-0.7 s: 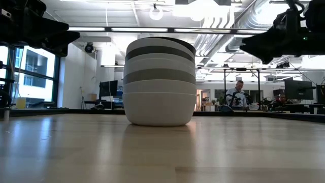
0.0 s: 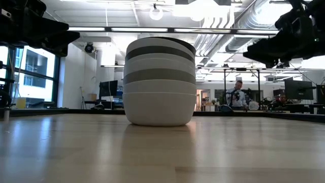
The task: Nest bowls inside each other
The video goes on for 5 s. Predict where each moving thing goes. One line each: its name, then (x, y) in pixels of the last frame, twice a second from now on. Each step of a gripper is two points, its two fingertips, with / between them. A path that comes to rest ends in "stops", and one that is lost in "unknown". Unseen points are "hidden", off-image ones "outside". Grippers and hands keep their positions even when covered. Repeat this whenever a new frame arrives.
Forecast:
robot's right gripper: (246, 51)/(242, 56) (250, 61)/(245, 65) (254, 71)/(248, 73) (261, 70)/(252, 72) (261, 70)/(252, 72) (259, 64)/(250, 67) (261, 69)/(252, 72) stops

